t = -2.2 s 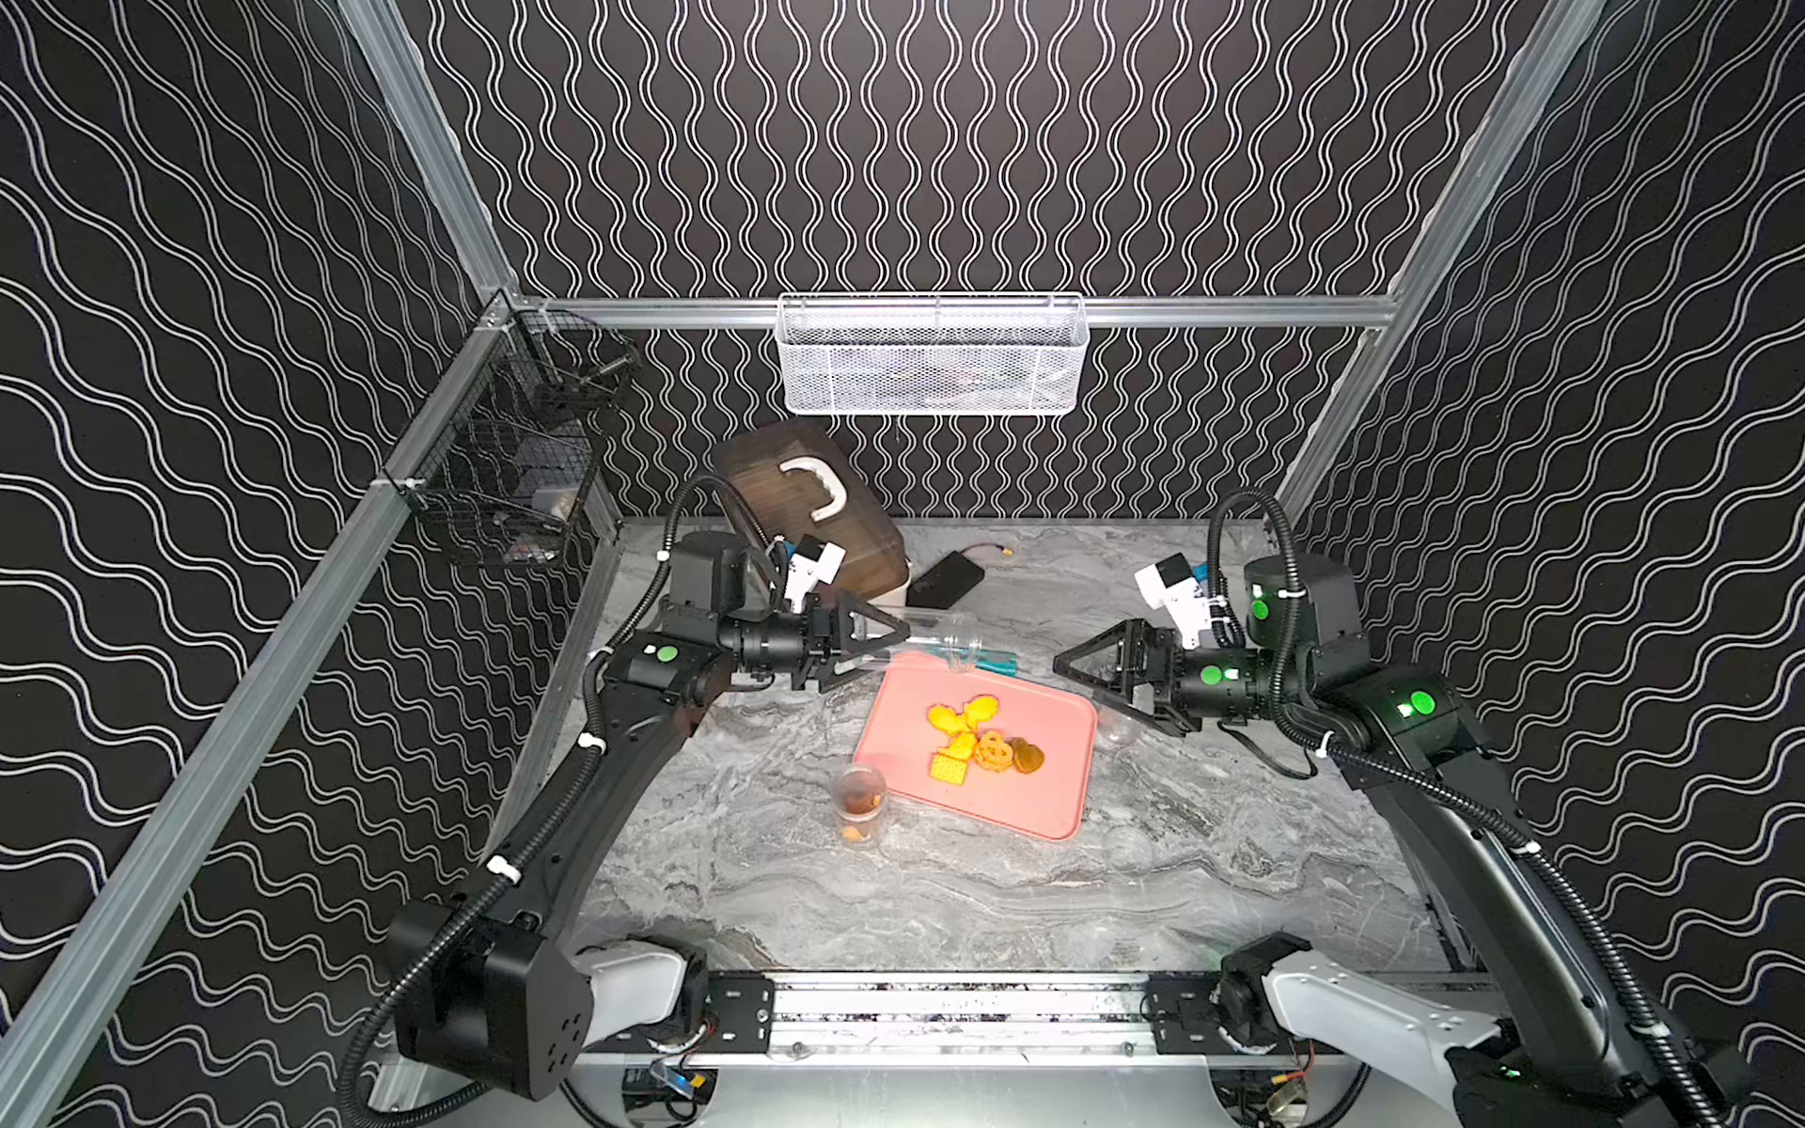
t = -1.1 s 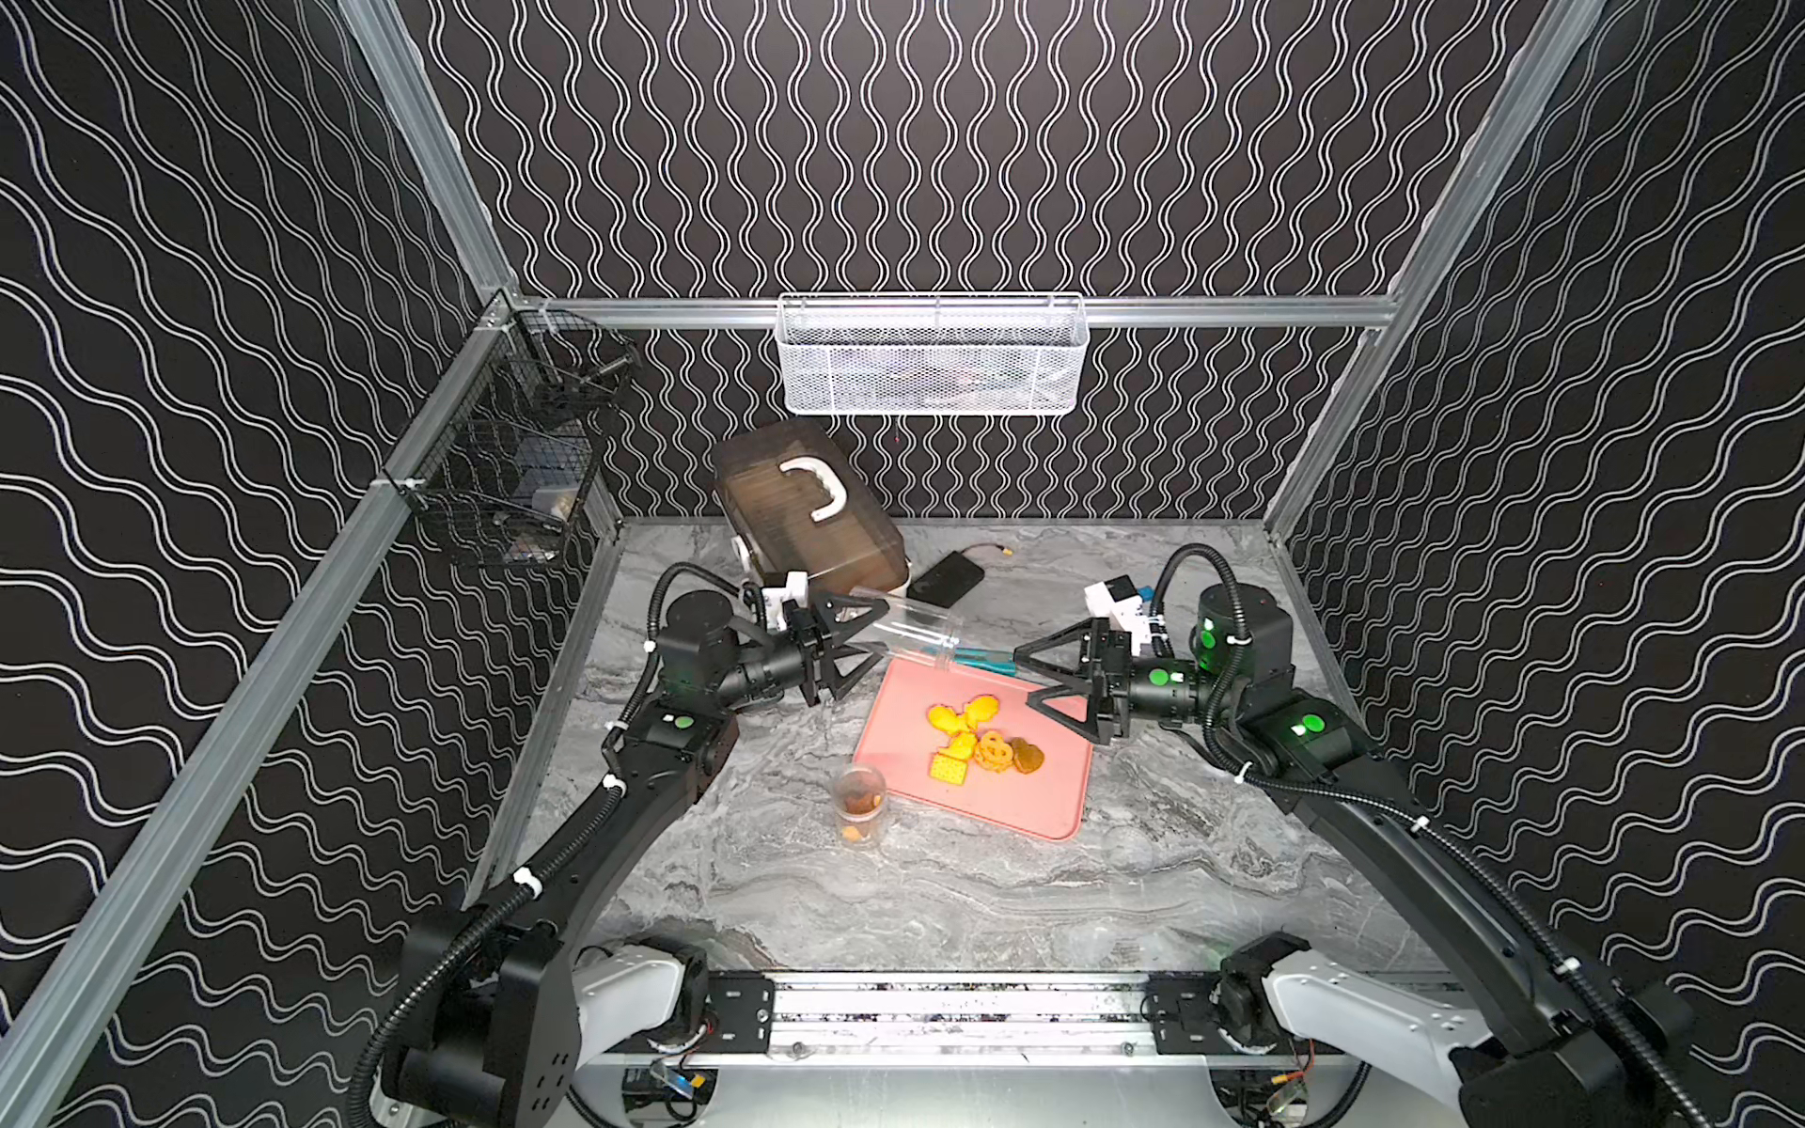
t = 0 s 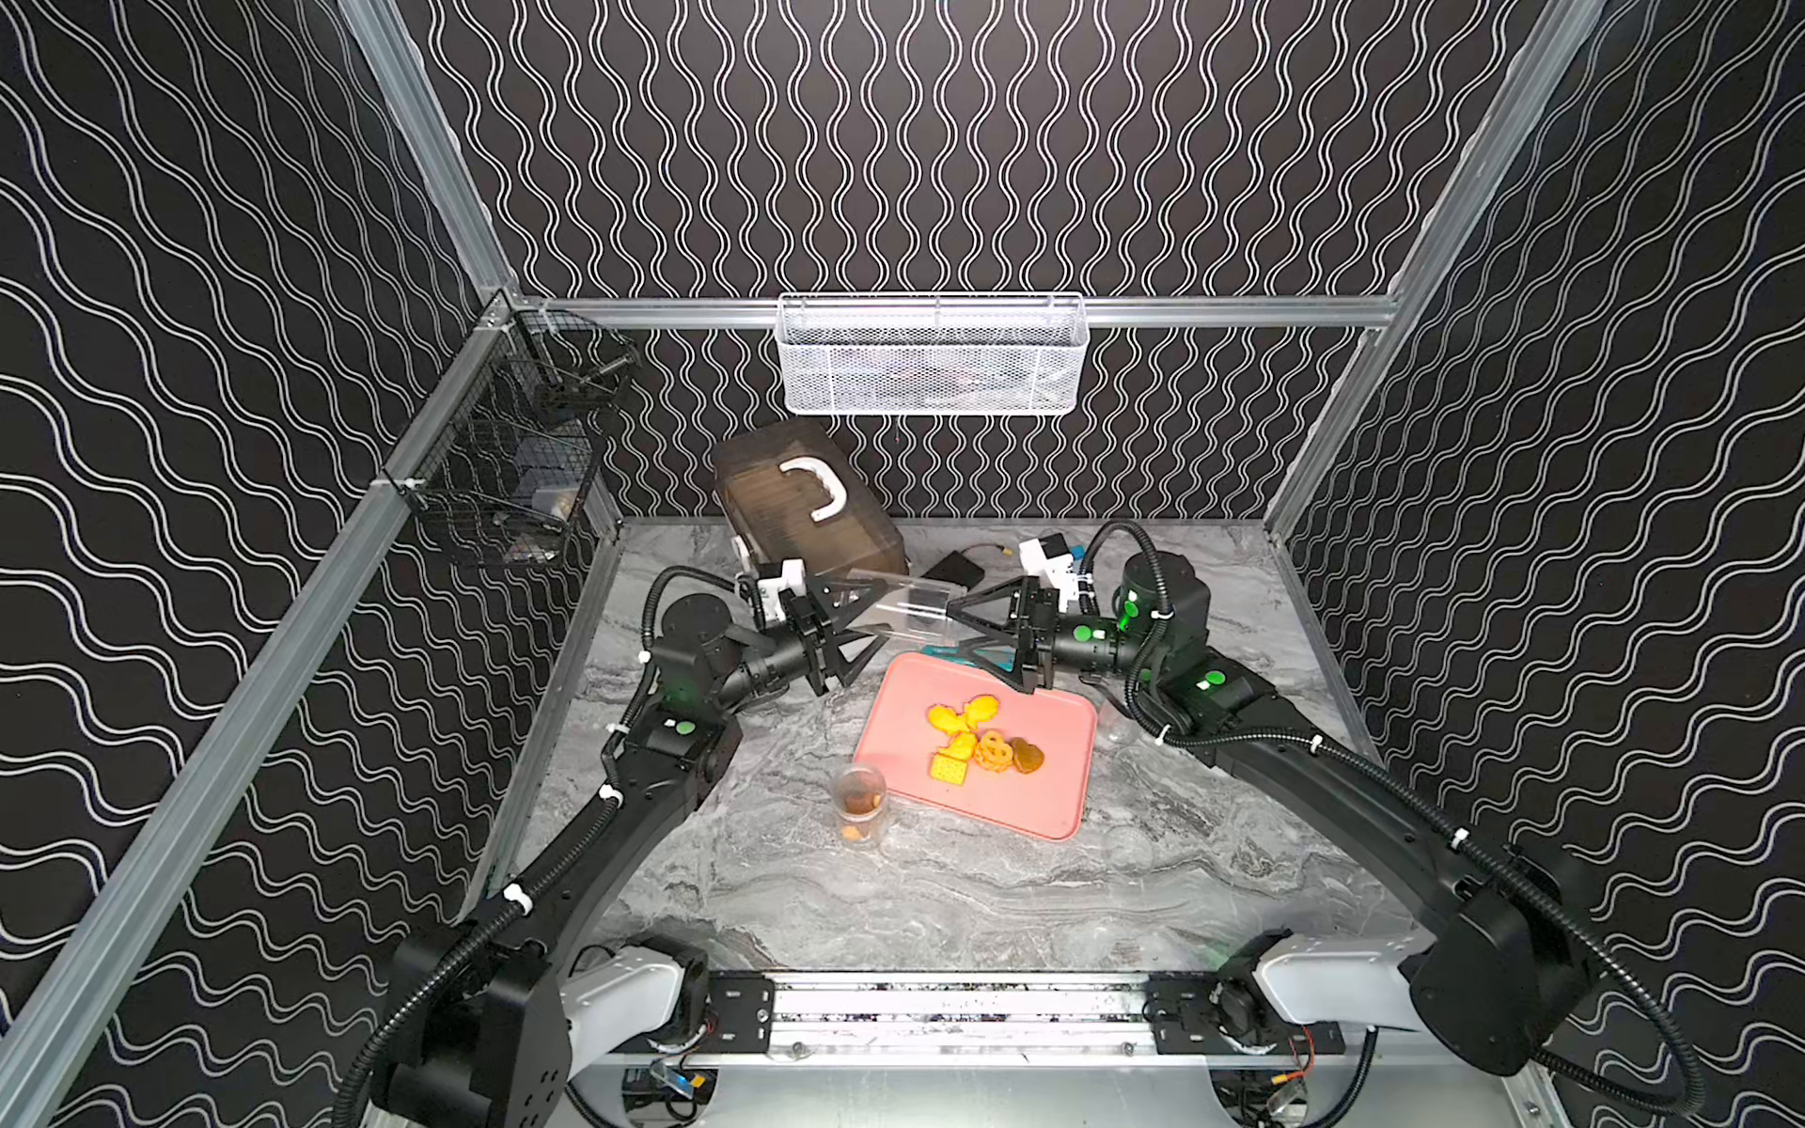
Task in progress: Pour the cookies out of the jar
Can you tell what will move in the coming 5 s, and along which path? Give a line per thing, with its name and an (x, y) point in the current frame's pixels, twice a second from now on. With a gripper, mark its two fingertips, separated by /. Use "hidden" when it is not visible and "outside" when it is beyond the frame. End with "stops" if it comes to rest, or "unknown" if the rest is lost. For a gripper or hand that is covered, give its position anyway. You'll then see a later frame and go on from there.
empty clear plastic jar: (905, 598) (905, 598) (908, 598) (908, 598) (910, 599) (925, 608) (994, 642) (1063, 677) (1086, 758) (1109, 838) (1123, 859)
robot's left gripper: (890, 627)/(886, 586) (894, 625)/(890, 584) (896, 623)/(892, 583) (896, 625)/(892, 580) (897, 636)/(892, 574) (895, 633)/(895, 573) (864, 643)/(889, 596) (846, 681)/(887, 645) (840, 696)/(887, 669) (836, 721)/(884, 693) (834, 726)/(883, 700)
robot's right gripper: (948, 609)/(958, 647) (940, 599)/(948, 635) (938, 598)/(944, 630) (939, 600)/(944, 628) (939, 601)/(944, 629) (948, 599)/(953, 627) (1041, 577)/(1053, 603) (1085, 660)/(1118, 679) (1125, 753)/(1171, 768) (1119, 843)/(1170, 851) (1111, 868)/(1163, 873)

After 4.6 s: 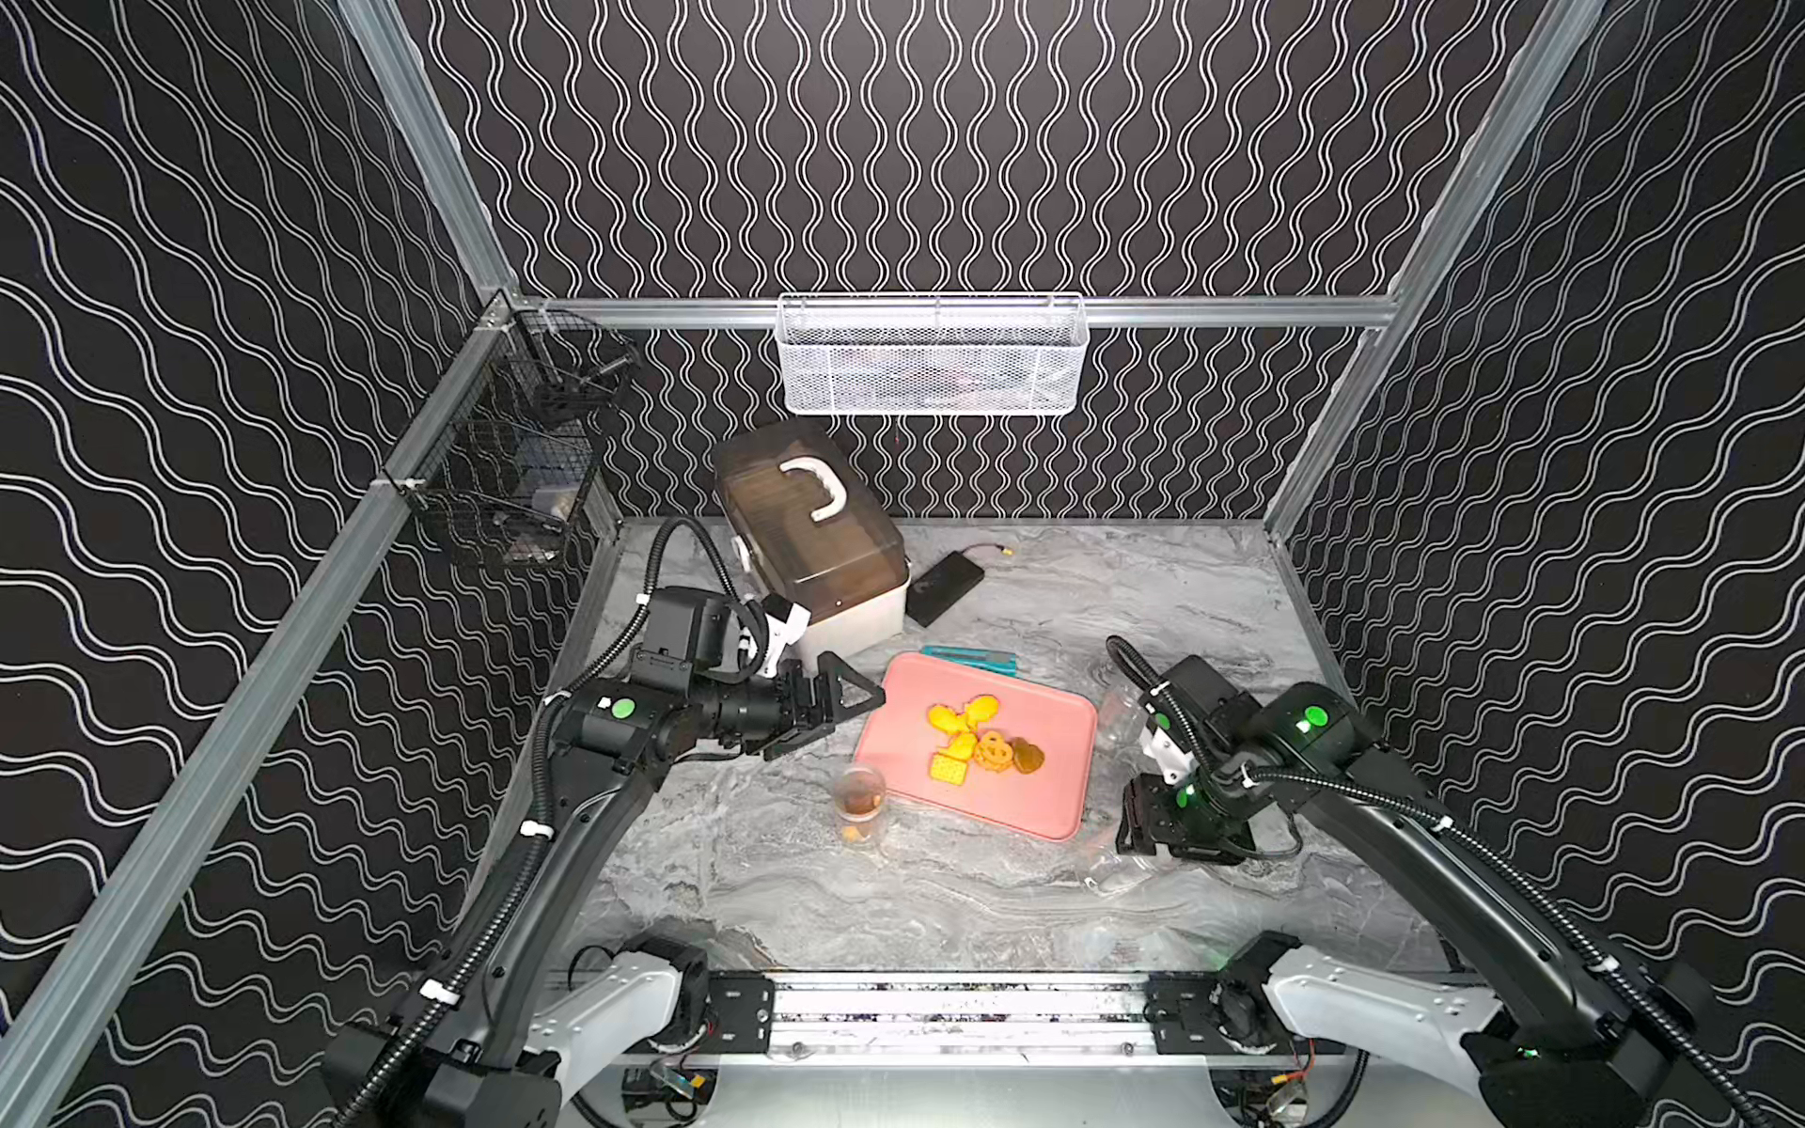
robot's left gripper: (836, 724)/(884, 697) (833, 728)/(883, 701) (833, 729)/(883, 703) (833, 731)/(883, 704) (832, 734)/(882, 708) (832, 734)/(883, 707) (830, 726)/(882, 700) (826, 714)/(880, 691) (818, 720)/(874, 702) (798, 756)/(860, 741) (761, 786)/(832, 772)
robot's right gripper: (1119, 848)/(1171, 855) (1114, 867)/(1167, 871) (1105, 856)/(1158, 860) (1103, 862)/(1155, 865) (1108, 851)/(1170, 854) (1097, 848)/(1183, 853) (1101, 832)/(1185, 839) (1103, 767)/(1187, 776) (1051, 742)/(1124, 748) (1017, 753)/(1080, 763) (959, 784)/(1027, 786)

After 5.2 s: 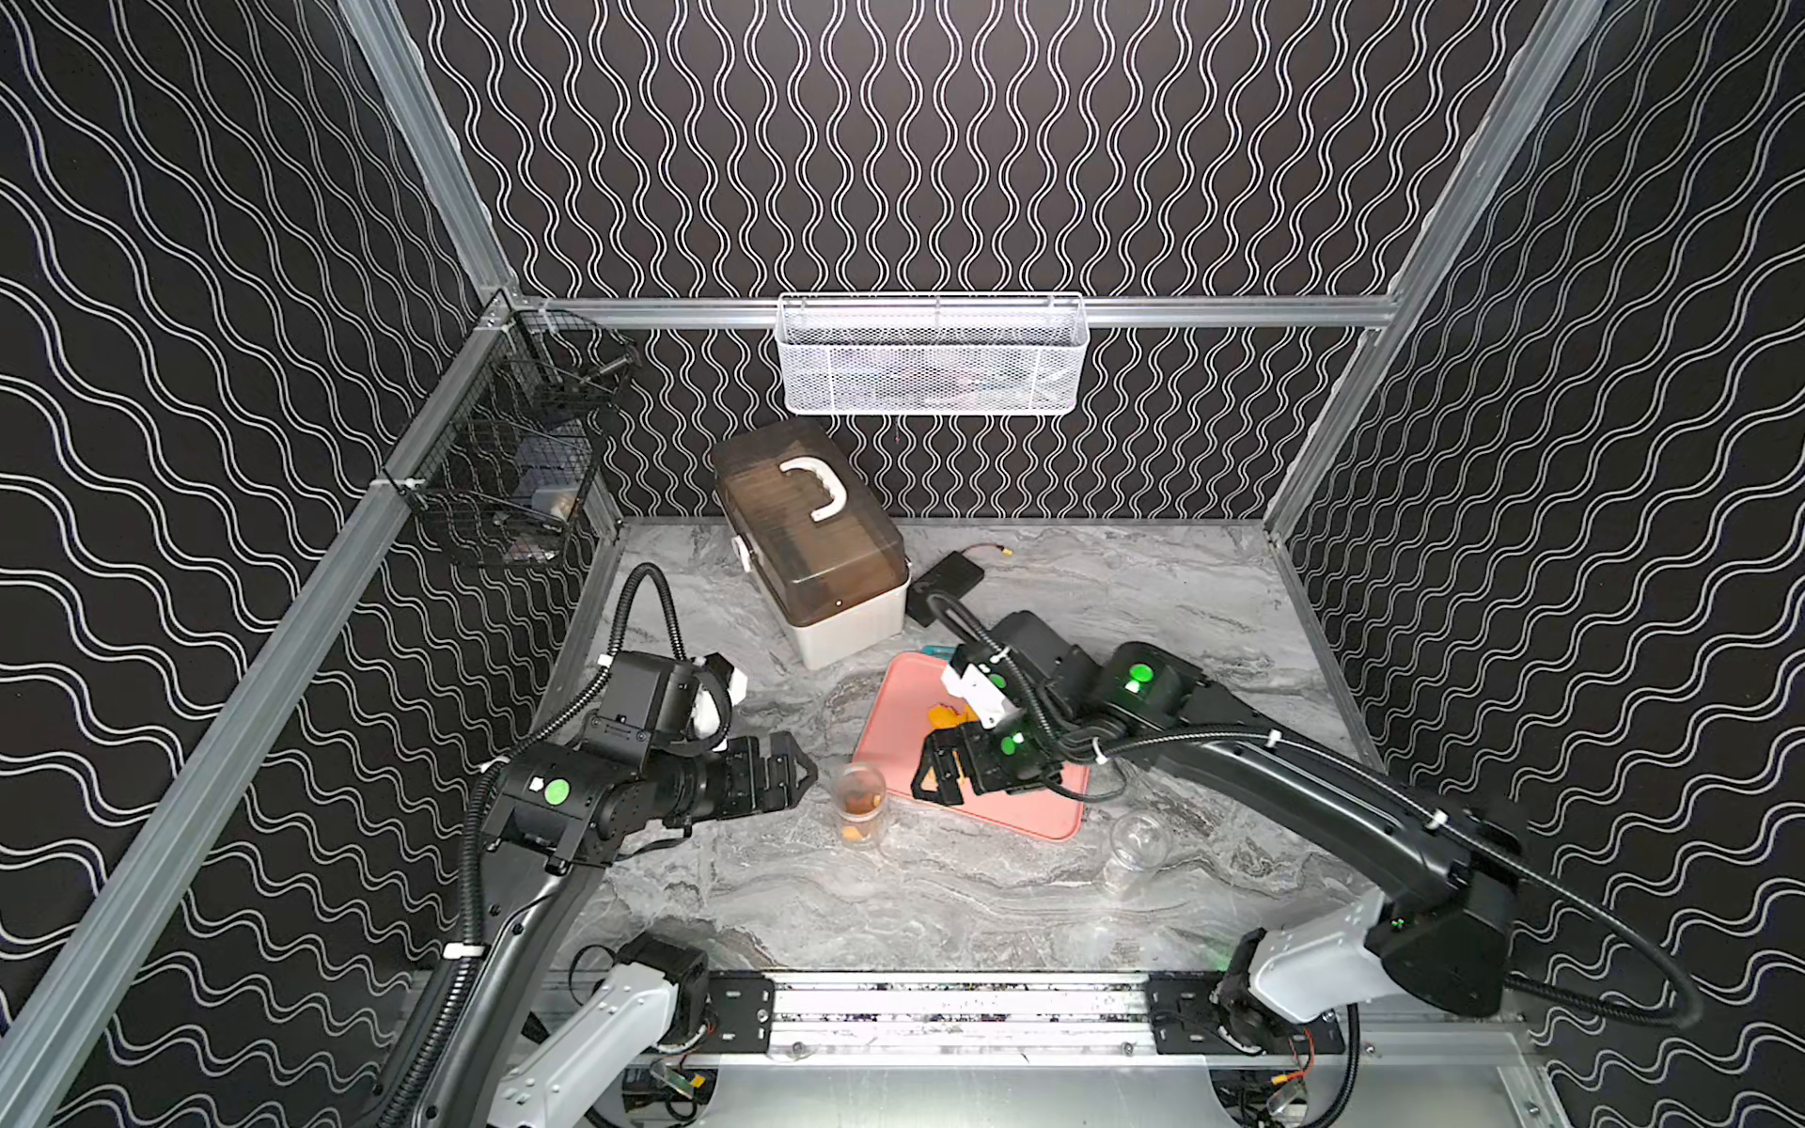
clear jar with cookies: (860, 807) hidden hidden (860, 807) (860, 807) (860, 807) (860, 807) (860, 807) (867, 807) (918, 785) (974, 759)
clear round jar lid: (860, 790) hidden hidden hidden hidden hidden hidden hidden hidden hidden (1004, 744)
robot's left gripper: (742, 788)/(817, 774) (717, 792)/(794, 764) (689, 809)/(765, 776) (690, 815)/(764, 782) (692, 815)/(766, 782) (694, 815)/(768, 782) (695, 814)/(768, 782) (695, 814)/(769, 782) (697, 814)/(770, 782) (706, 808)/(777, 776) (764, 799)/(818, 761)
robot's right gripper: (915, 792)/(985, 780) (850, 812)/(922, 773) (831, 831)/(901, 781) (827, 838)/(895, 789) (844, 826)/(902, 785) (842, 819)/(895, 784) (840, 815)/(894, 781) (842, 812)/(889, 783) (845, 809)/(889, 782) (881, 788)/(928, 768) (987, 744)/(1034, 745)

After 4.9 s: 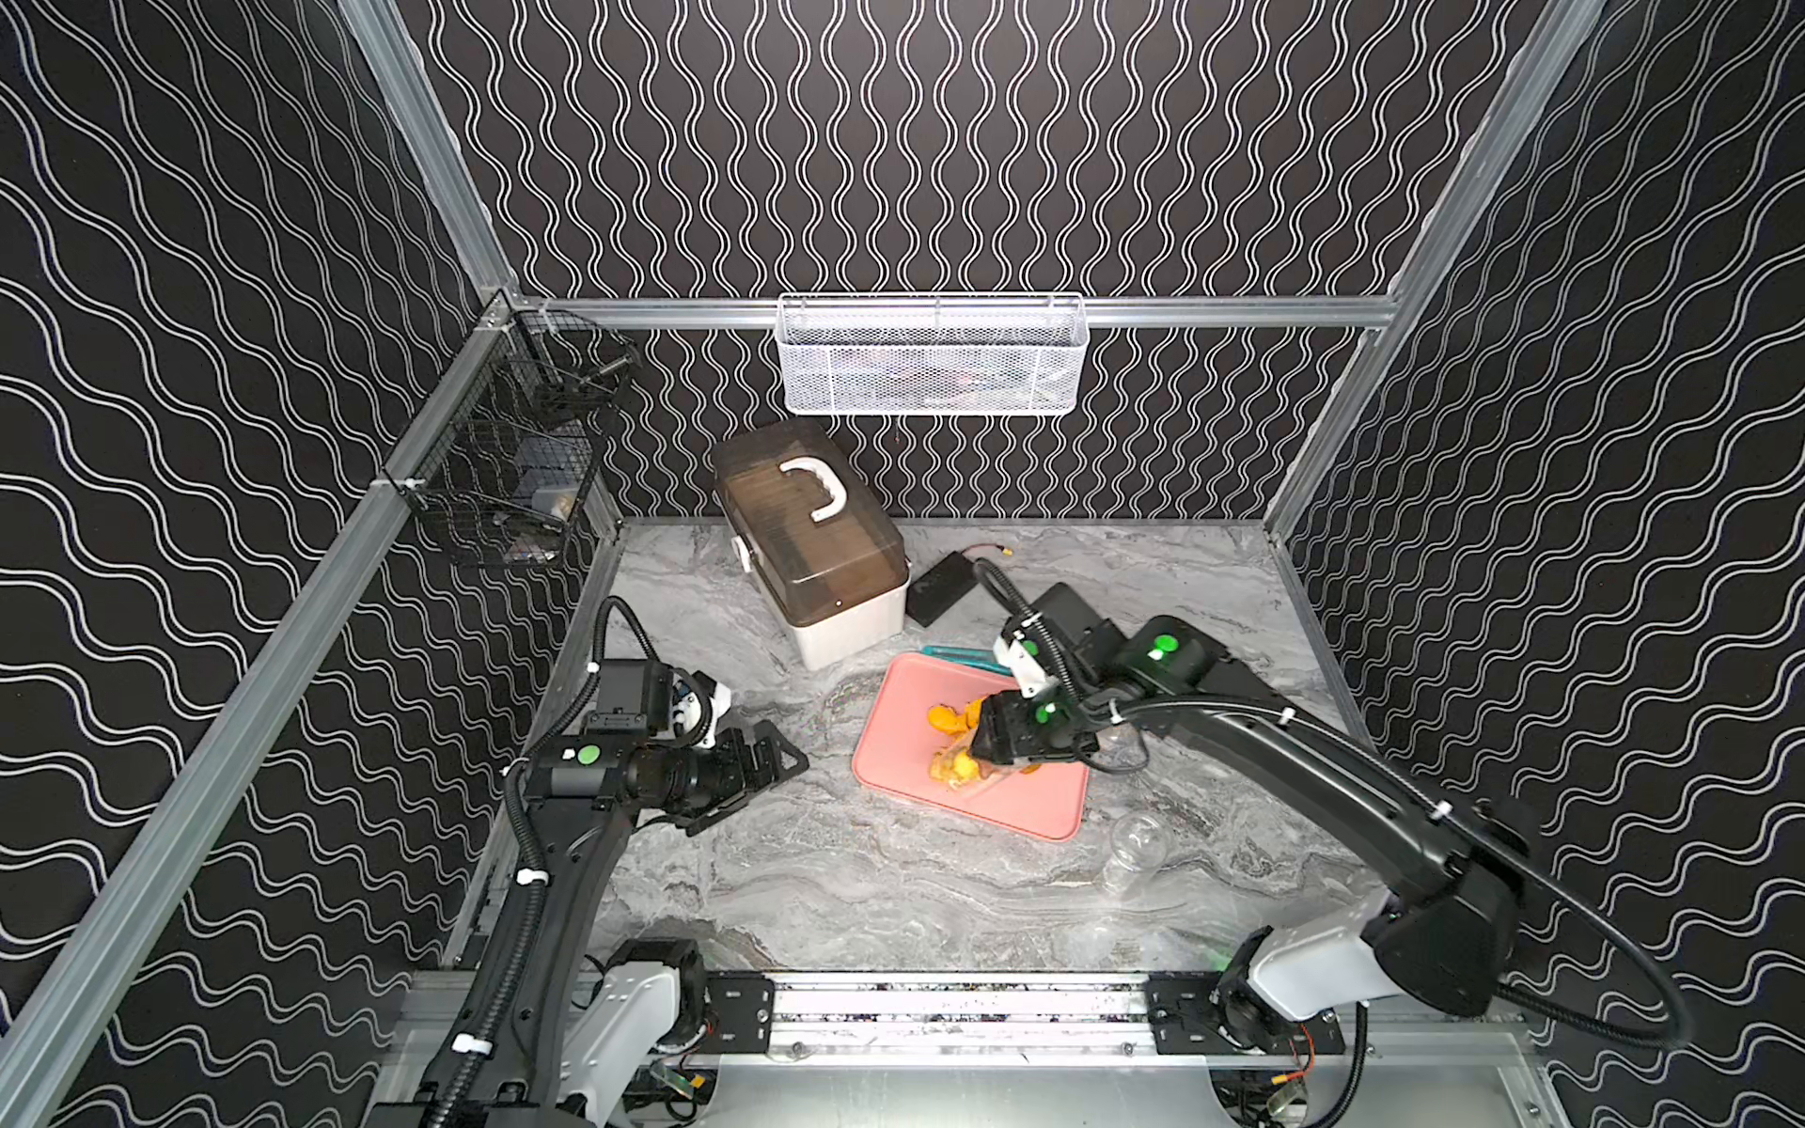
clear jar with cookies: (967, 764) (998, 739) (1022, 708) (1009, 689) (997, 688) (991, 697) (987, 705) (987, 705) (987, 706) (992, 709) (1002, 711)
clear round jar lid: (996, 747) (1035, 733) (1061, 707) (1053, 691) (1045, 690) (1039, 698) (1035, 705) (1035, 705) (1035, 705) (1041, 705) (1054, 705)
robot's left gripper: (749, 799)/(807, 763) (818, 782)/(854, 744) (877, 744)/(893, 705) (948, 757)/(948, 717) (987, 757)/(988, 718) (1000, 729)/(997, 689) stops
robot's right gripper: (974, 752)/(1022, 749) (1012, 719)/(1051, 732) (1050, 685)/(1080, 707) (1042, 671)/(1056, 700) (1035, 671)/(1042, 702) (1031, 681)/(1036, 711) stops

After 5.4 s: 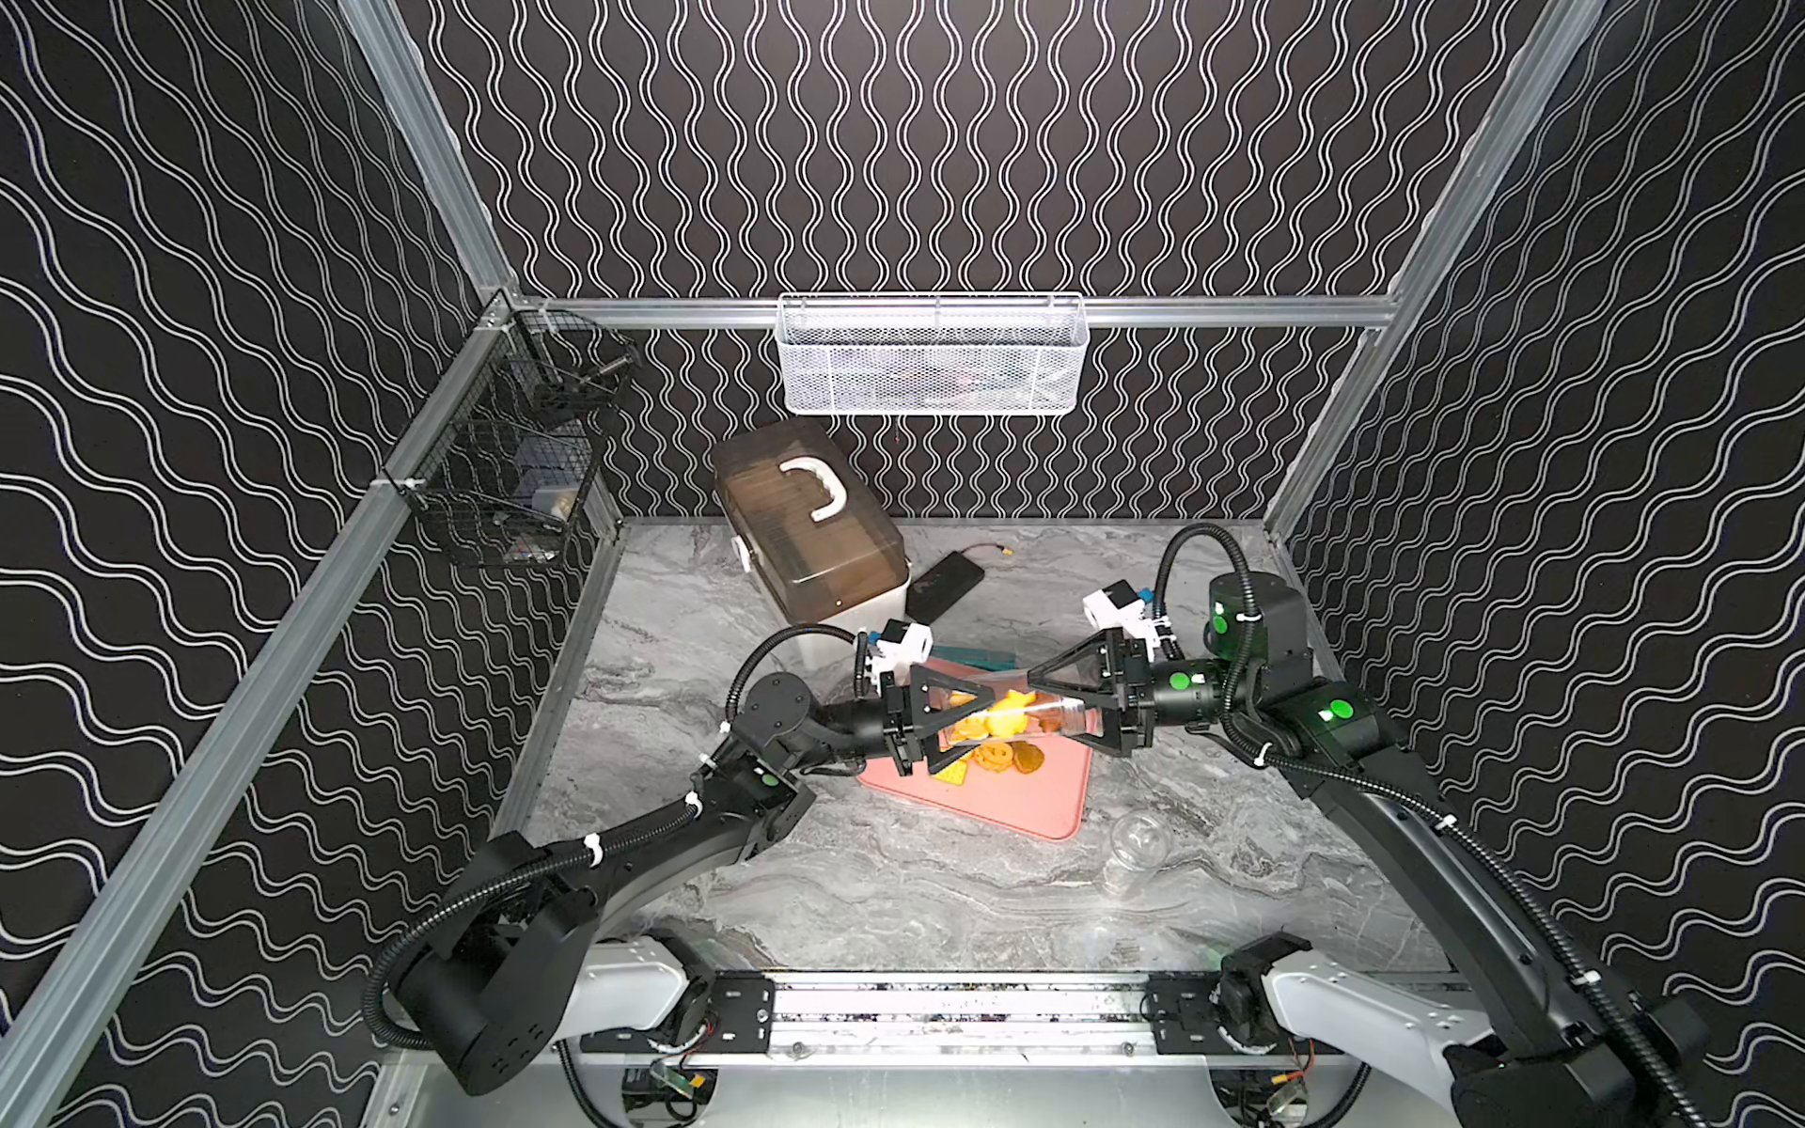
clear jar with cookies: (1010, 711) (1011, 707) (1012, 705) (1014, 706) (1015, 710) (1008, 706) (999, 700) (978, 690) (956, 676) (932, 657) (913, 645)
clear round jar lid: (1063, 705) (1065, 701) (1066, 699) (1067, 702) (1069, 707) (1070, 704) (1072, 700) (1084, 732) (1088, 783) (1050, 865) (1029, 897)
robot's left gripper: (995, 725)/(991, 696) (986, 719)/(981, 689) (986, 723)/(980, 692) (986, 724)/(981, 694) (985, 727)/(979, 698) (977, 724)/(972, 694) (970, 720)/(962, 689) (955, 707)/(945, 676) (934, 690)/(920, 659) (911, 675)/(892, 645) (893, 666)/(874, 639)
robot's right gripper: (1029, 679)/(1040, 720) (1046, 680)/(1056, 720) (1053, 680)/(1056, 716) (1052, 689)/(1055, 719) (1053, 695)/(1057, 723) (1057, 694)/(1061, 717) (1060, 686)/(1066, 708) (1074, 702)/(1087, 722) (1082, 775)/(1113, 792) (1031, 878)/(1077, 877) (1017, 902)/(1069, 895)

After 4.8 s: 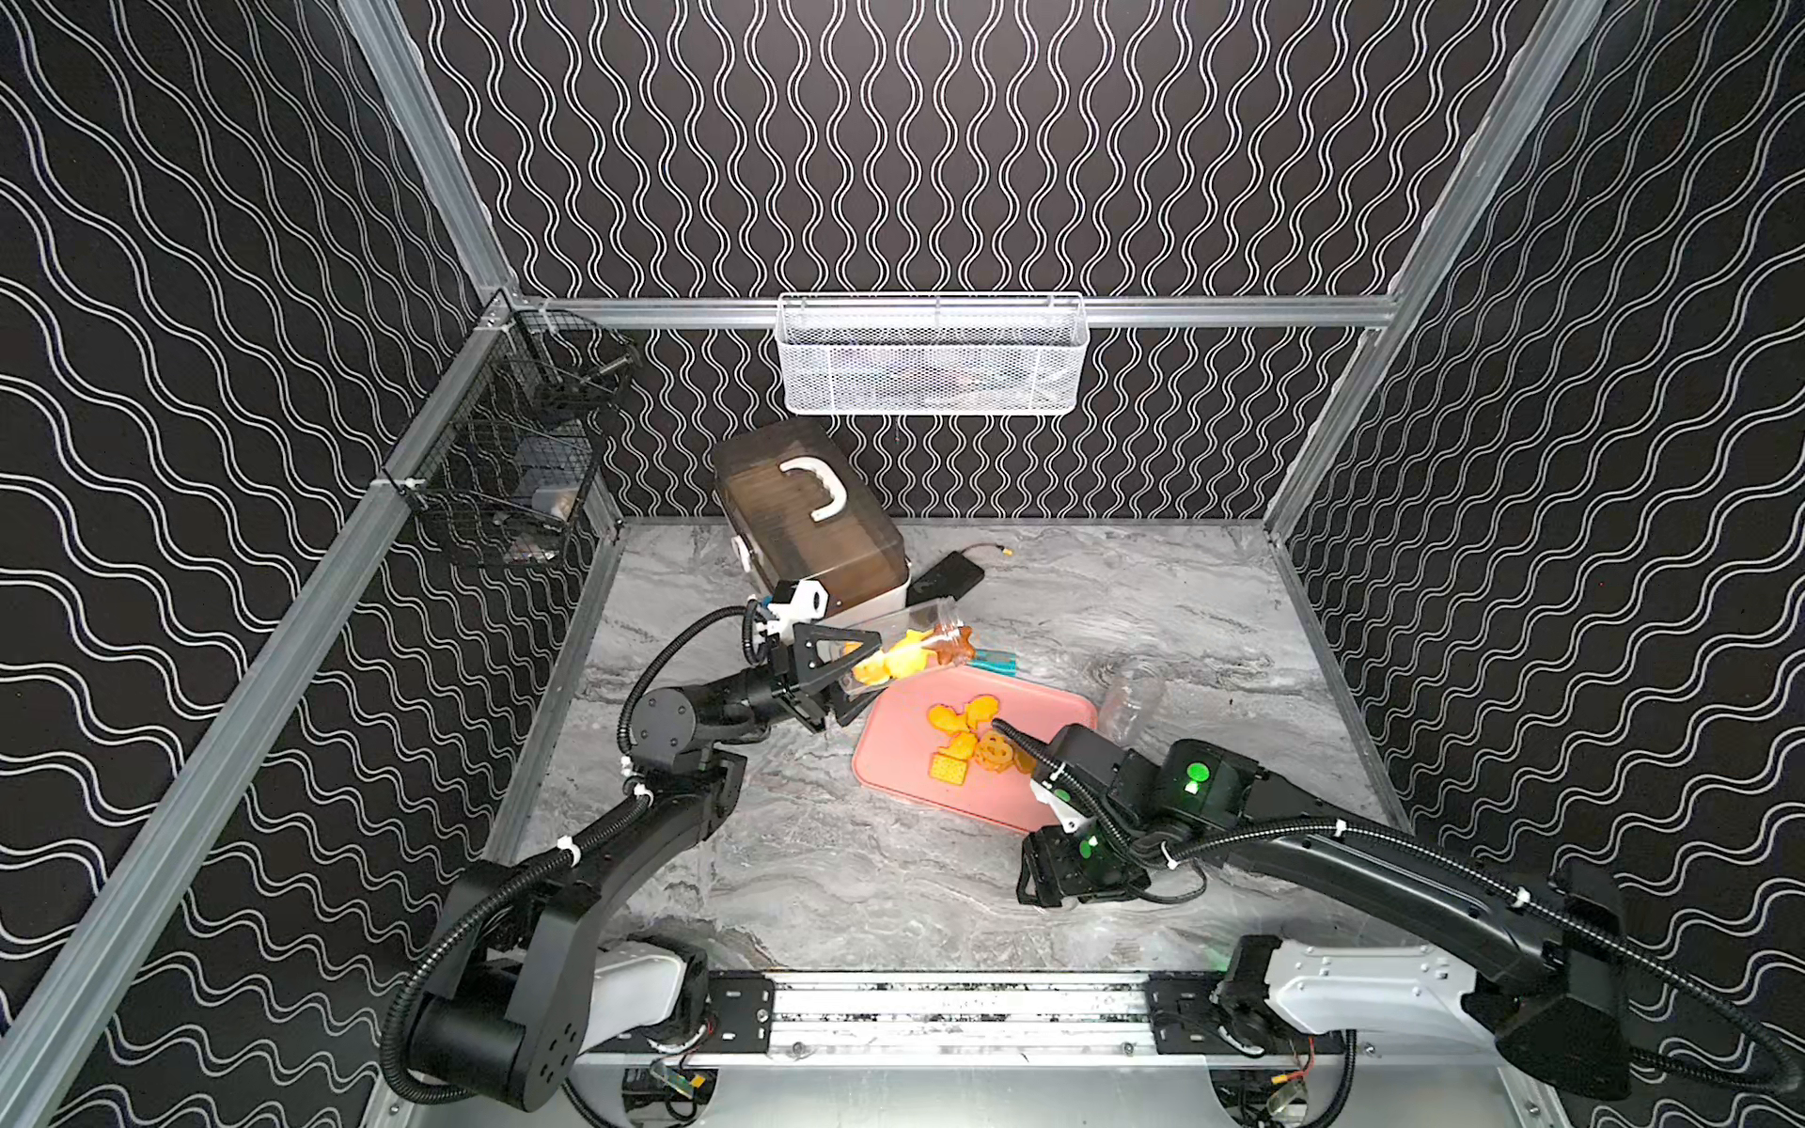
clear jar with cookies: (917, 646) (905, 643) (902, 643) (900, 643) (902, 644) (906, 661) (913, 698) (938, 732) (956, 750) stops
robot's left gripper: (897, 668)/(878, 640) (888, 665)/(870, 639) (885, 664)/(866, 639) (884, 663)/(865, 638) (884, 660)/(865, 636) (890, 672)/(875, 643) (893, 712)/(886, 681) (923, 745)/(921, 714) (931, 761)/(934, 730) stops
robot's right gripper: (1021, 897)/(1072, 893) (1002, 919)/(1055, 909) (1007, 927)/(1061, 914) (1005, 929)/(1063, 915) (983, 927)/(1040, 907) (1028, 810)/(1088, 800) (1049, 768)/(1118, 781) (1057, 729)/(1113, 759) stops

